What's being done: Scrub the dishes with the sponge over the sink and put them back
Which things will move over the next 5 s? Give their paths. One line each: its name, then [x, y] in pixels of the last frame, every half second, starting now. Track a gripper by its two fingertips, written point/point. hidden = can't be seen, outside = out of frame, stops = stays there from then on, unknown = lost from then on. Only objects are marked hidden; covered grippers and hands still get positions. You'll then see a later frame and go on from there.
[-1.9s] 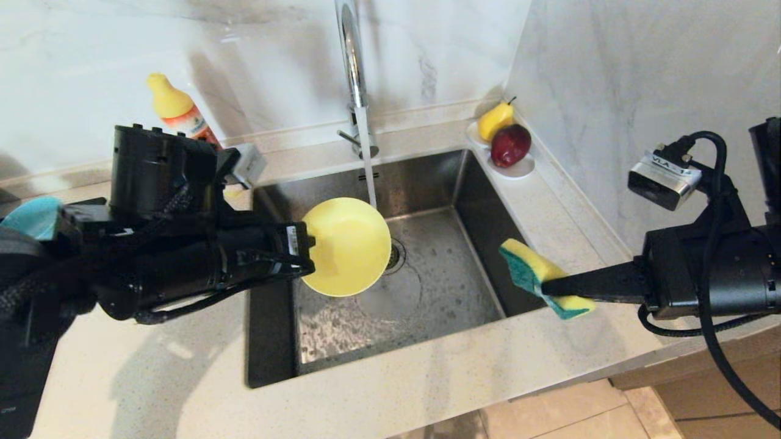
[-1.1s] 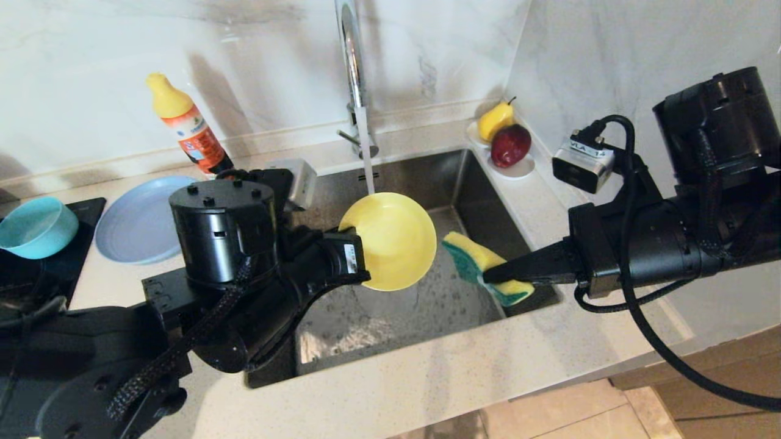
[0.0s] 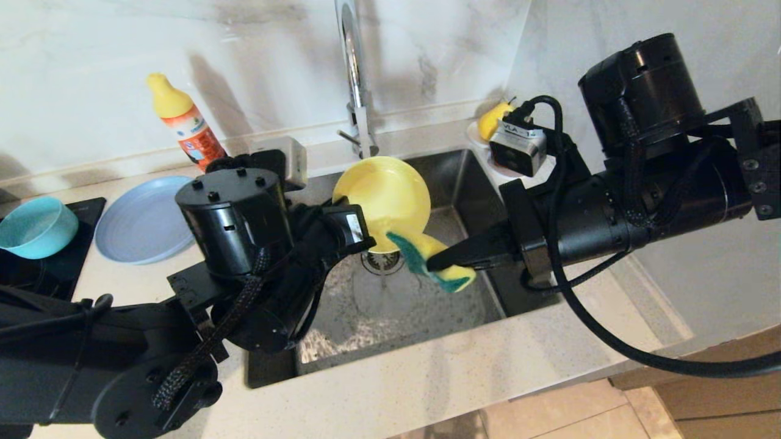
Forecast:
yellow bowl: [381, 205] [382, 213] [392, 222] [396, 227] [407, 242] [402, 238] [395, 232] [392, 225] [392, 219] stops
yellow and green sponge: [431, 259] [420, 233] [414, 221] [413, 223] [405, 224] [410, 220] [417, 215] [405, 223] [398, 232] [409, 224] [424, 207]
robot's left gripper: [339, 201]/[340, 201] [338, 207]/[338, 207] [346, 214]/[347, 214] [352, 219]/[353, 219] [365, 234]/[366, 234] [355, 223]/[356, 223] [346, 213]/[347, 213] [348, 215]/[349, 215] [347, 209]/[348, 209] stops
robot's right gripper: [422, 272]/[423, 272] [414, 243]/[415, 244] [408, 228]/[409, 228] [408, 227]/[408, 228] [397, 224]/[398, 225] [410, 226]/[411, 226] [411, 221]/[412, 222] [396, 228]/[397, 229] [385, 246]/[386, 247] [399, 229]/[400, 230] [418, 211]/[419, 211]

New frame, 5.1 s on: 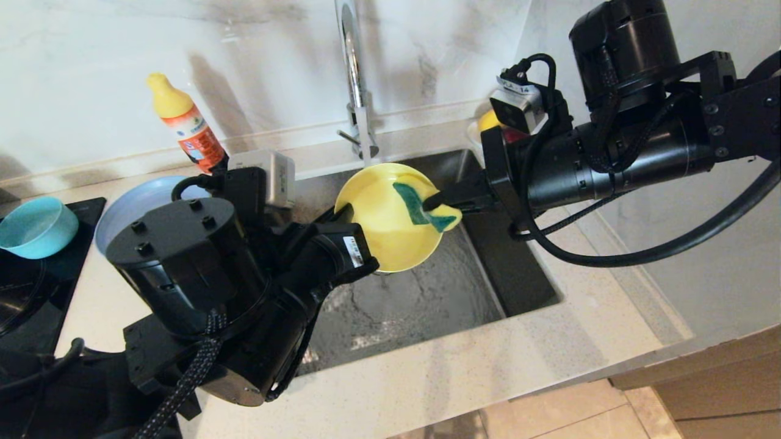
yellow bowl: [389, 218] [388, 216] [386, 218] [366, 210] [347, 220] [341, 228] [356, 217] [365, 222] [369, 234] [362, 243] [327, 214]
yellow and green sponge: [426, 205] [405, 225] [396, 224] [417, 209] [454, 190] [491, 196] [503, 204] [506, 207] [508, 208] [508, 209] [507, 216]
robot's left gripper: [344, 208]/[345, 208] [344, 207]/[345, 207] [342, 210]/[343, 210] [323, 203]/[323, 203] [307, 214]/[308, 214] [307, 234]/[308, 234] [324, 225]/[324, 225] [340, 224]/[340, 224] [340, 239]/[341, 239] [334, 255]/[335, 255] [289, 214]/[290, 214]
robot's right gripper: [418, 210]/[419, 211] [396, 233]/[397, 233] [383, 233]/[384, 233] [408, 219]/[409, 220] [442, 193]/[443, 194] [488, 205]/[488, 206] [499, 211]/[500, 212] [502, 216]/[503, 216] [503, 218]/[504, 218] [503, 218]/[504, 219] [502, 228]/[503, 229]

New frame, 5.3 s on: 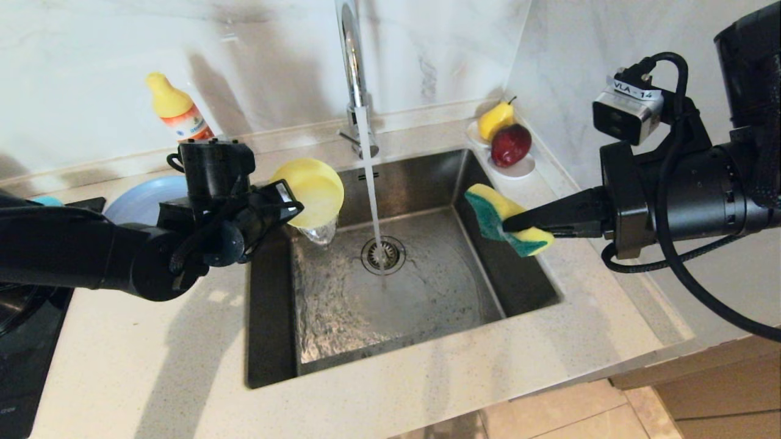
yellow bowl: [306, 194] [291, 174] [281, 161] [302, 194] [291, 175] [272, 143] [253, 110] [253, 132] [266, 190] [232, 221] [140, 223]
yellow and green sponge: [506, 221] [500, 221] [494, 220] [493, 213] [493, 214] [492, 216] [492, 218] [492, 221] [500, 230] [511, 240] [518, 248]
robot's left gripper: [273, 198]/[274, 198] [247, 162]/[248, 161] [247, 158]/[248, 158] [270, 189]/[271, 189] [263, 173]/[264, 173] [237, 130]/[238, 130] [210, 98]/[211, 98] [205, 116]/[206, 116] [239, 203]/[240, 203] [227, 215]/[228, 215] [122, 215]/[123, 214]
robot's right gripper: [502, 230]/[503, 231] [496, 228]/[497, 229] [488, 229]/[488, 230] [487, 221]/[488, 222] [488, 225]/[488, 226] [485, 227]/[486, 228] [486, 228]/[487, 229] [486, 229]/[487, 230] [494, 243]/[494, 243] [512, 254]/[513, 254] [523, 264]/[523, 264]

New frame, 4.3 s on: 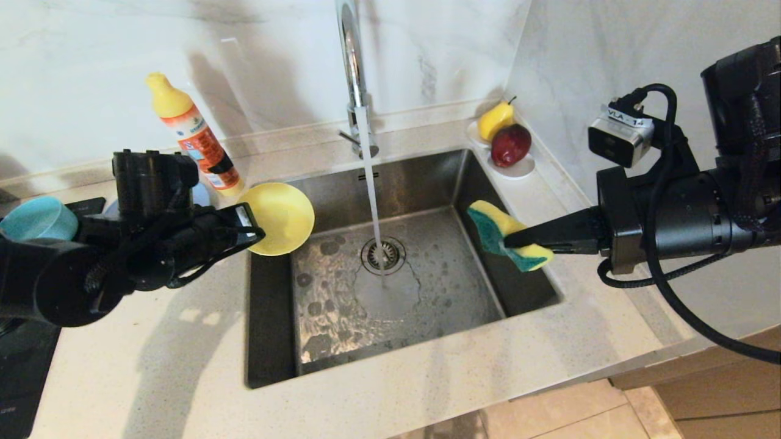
yellow bowl: [275, 220] [183, 222] [91, 224] [27, 236] [19, 267] [12, 298] [6, 319] [1, 325] stops
yellow and green sponge: [508, 237] [515, 244] [522, 252] [527, 258] stops
robot's left gripper: [239, 222]/[240, 222] [179, 207]/[180, 206] [47, 227]/[48, 226] outside outside outside outside outside outside outside [41, 301]/[42, 300]
robot's right gripper: [503, 247]/[504, 247] [519, 258]/[520, 259] [525, 264]/[525, 265] [523, 268]/[523, 269] [523, 269]/[524, 270] [524, 271]/[525, 272] [527, 271]/[528, 271] [529, 268]/[529, 268] [529, 269]/[529, 270] [526, 270]/[527, 271] [525, 274]/[525, 275]

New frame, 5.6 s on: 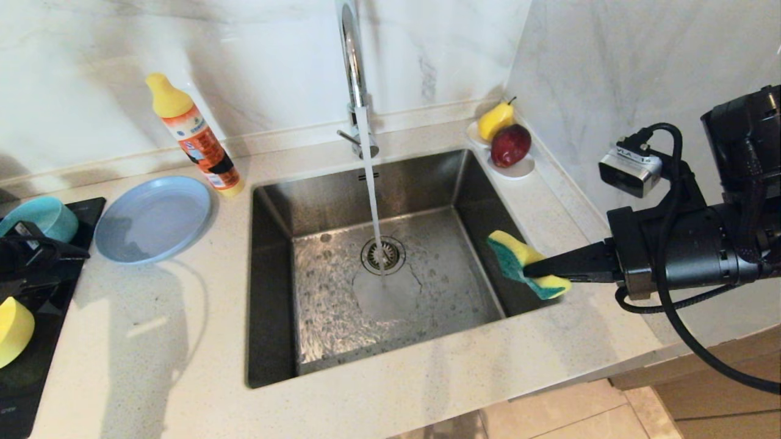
yellow and green sponge: [527, 266] [530, 268] [531, 271] [530, 275] [528, 280] [526, 280] [524, 281] [524, 283] [528, 285] [536, 283] [538, 283]
robot's left gripper: [56, 282]/[84, 256] [70, 276]/[108, 240] [80, 259]/[118, 223] [92, 257]/[130, 223] [100, 253]/[136, 219] [103, 247]/[139, 215] [107, 249]/[143, 219] [106, 248]/[143, 218] [102, 236]/[145, 205] [119, 244]/[167, 218] [118, 243]/[167, 217]
robot's right gripper: [523, 276]/[524, 276] [526, 279]/[527, 280] [527, 281]/[528, 282] [526, 282]/[527, 283] [524, 292]/[525, 293] [523, 293]/[524, 293] [520, 292]/[520, 293] [520, 295]/[521, 295] [524, 297]/[524, 297] [533, 294]/[534, 294] [534, 294]/[534, 295]

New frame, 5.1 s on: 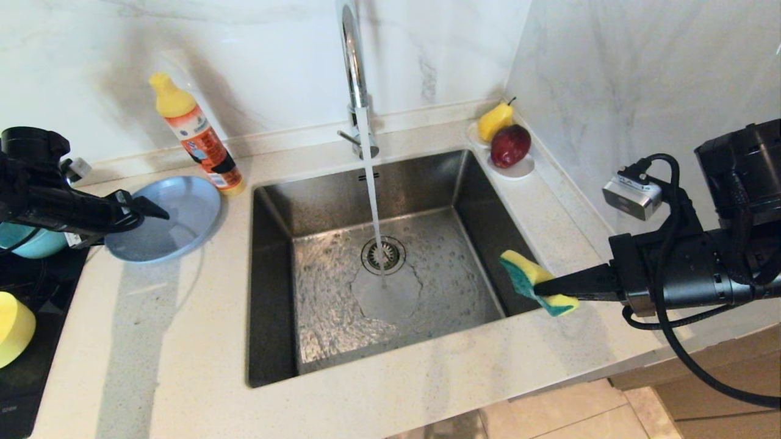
blue plate: [164, 220] [166, 221] [167, 221] [167, 222] [168, 222] [173, 218] [167, 196] [161, 173] [164, 162] [193, 182] [222, 202]
orange and yellow dish soap bottle: [198, 137] [199, 135] [199, 135] [199, 135] [200, 135] [205, 133] [215, 130] [226, 126] [250, 140] [308, 202] [367, 265]
robot's left gripper: [117, 242]/[167, 216] [102, 243]/[157, 218] [99, 249]/[156, 225] [108, 254]/[162, 229] [109, 254]/[162, 228] [124, 244]/[150, 231] [123, 231]/[124, 230] [105, 210]/[106, 210] [110, 195]/[110, 195] [169, 205]/[170, 204] [167, 218]/[168, 218]

